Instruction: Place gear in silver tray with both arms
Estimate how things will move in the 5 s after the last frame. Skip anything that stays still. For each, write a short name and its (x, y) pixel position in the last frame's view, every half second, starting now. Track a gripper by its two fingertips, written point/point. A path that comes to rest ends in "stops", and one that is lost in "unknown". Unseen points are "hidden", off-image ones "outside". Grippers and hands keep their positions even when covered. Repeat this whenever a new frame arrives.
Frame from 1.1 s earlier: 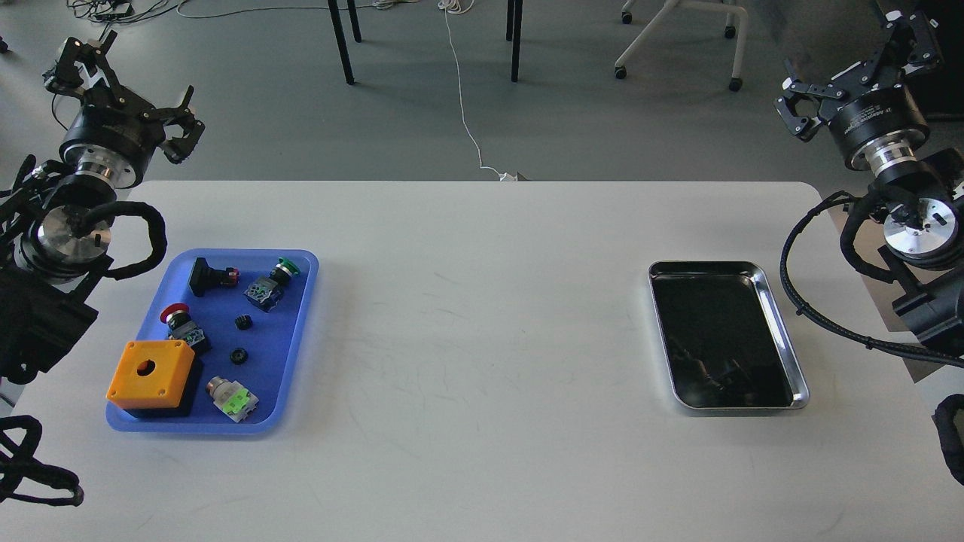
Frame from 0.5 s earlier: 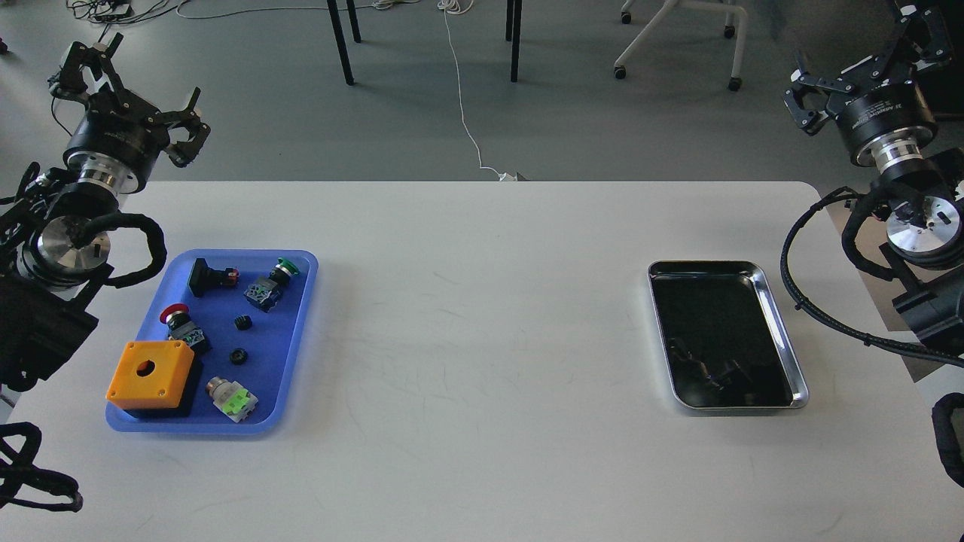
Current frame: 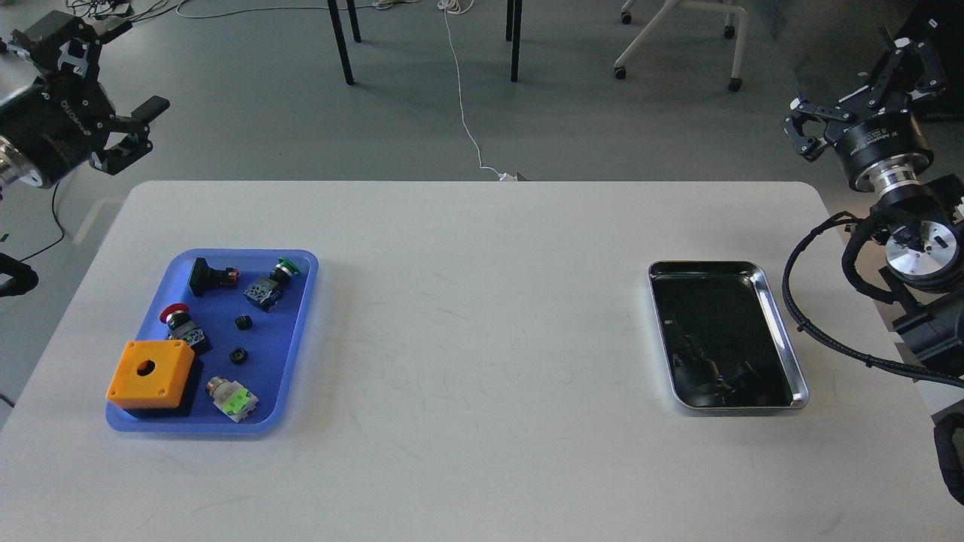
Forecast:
small black gear: (244, 322) (244, 322) hidden (244, 322) (244, 322) (244, 322) (244, 322) (273, 296) (419, 270) (560, 302) (548, 315)
robot's left gripper: (121, 28)/(159, 100) (289, 186)/(248, 192) (268, 319)/(245, 293) (260, 331)/(239, 308) (248, 334)/(231, 316) (251, 333)/(237, 317) (249, 329)/(245, 325) (253, 302)/(249, 297) (440, 265)/(438, 259) (568, 310)/(565, 304) (550, 334)/(542, 318)
robot's right gripper: (879, 31)/(800, 78) (879, 30)/(798, 75) (880, 45)/(801, 89) (885, 43)/(804, 86) (881, 44)/(801, 87) (881, 45)/(801, 88) (885, 47)/(804, 89) (886, 47)/(805, 89) (910, 62)/(828, 103) (944, 75)/(859, 115) (942, 79)/(858, 119)

